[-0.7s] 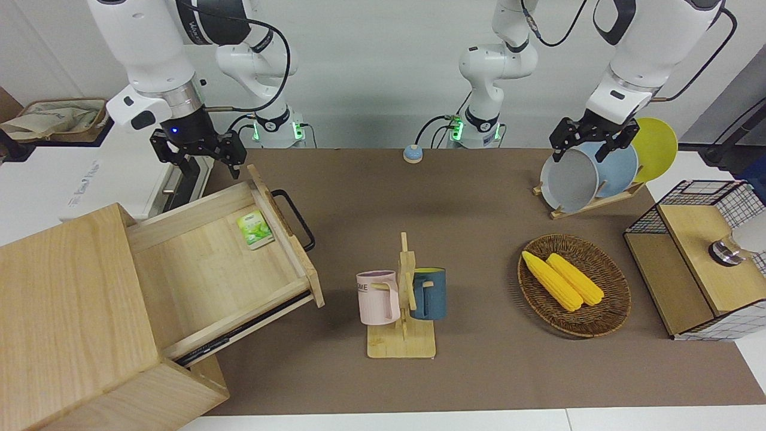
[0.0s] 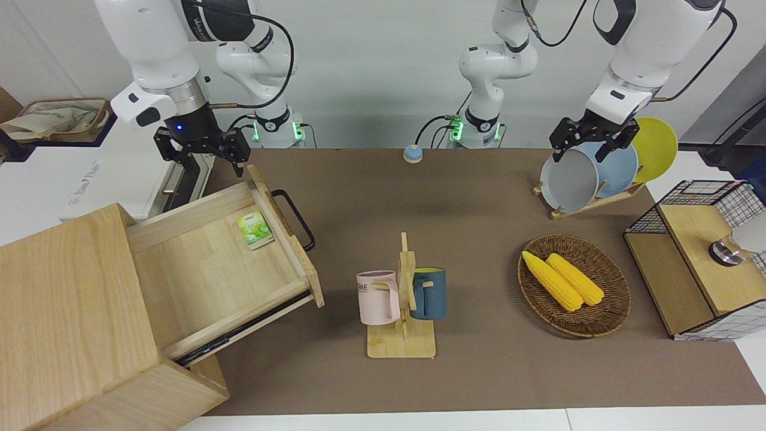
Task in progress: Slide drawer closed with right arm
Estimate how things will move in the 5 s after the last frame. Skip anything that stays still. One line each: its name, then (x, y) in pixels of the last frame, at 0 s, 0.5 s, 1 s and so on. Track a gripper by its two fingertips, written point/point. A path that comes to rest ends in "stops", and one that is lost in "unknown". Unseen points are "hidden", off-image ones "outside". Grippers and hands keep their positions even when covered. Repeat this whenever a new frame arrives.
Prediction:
wooden drawer with black handle: (218, 266) (218, 266) (218, 266) (218, 266) (218, 266) (218, 266) (218, 266) (218, 266) (218, 266) (211, 269) (194, 278)
small green packet: (255, 229) (255, 229) (255, 229) (255, 229) (255, 229) (255, 229) (255, 229) (255, 229) (255, 229) (248, 232) (230, 240)
robot's right gripper: (195, 173)/(239, 174) (194, 171)/(238, 171) (205, 171)/(226, 171) (214, 167)/(214, 167) (232, 146)/(233, 146) (298, 136)/(298, 136) (326, 170)/(326, 170) (331, 199)/(332, 199) (322, 212)/(322, 212) (308, 225)/(308, 226) (283, 236)/(284, 236)

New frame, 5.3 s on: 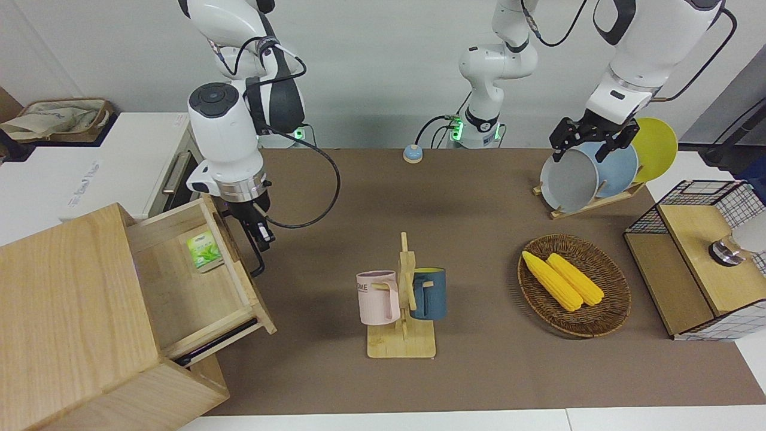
wooden drawer with black handle: (170, 289) (140, 303) (115, 315) (105, 320) (96, 324) stops
small green packet: (205, 251) (174, 265) (148, 278) hidden hidden hidden hidden hidden hidden hidden hidden
robot's right gripper: (263, 248)/(264, 249) (235, 261)/(235, 261) (214, 272)/(214, 272) (198, 277)/(199, 277) (194, 278)/(194, 278) (195, 278)/(195, 278) (241, 260)/(241, 260) (284, 209)/(284, 209) (258, 180)/(259, 180) (248, 175)/(252, 175) (231, 167)/(266, 167)

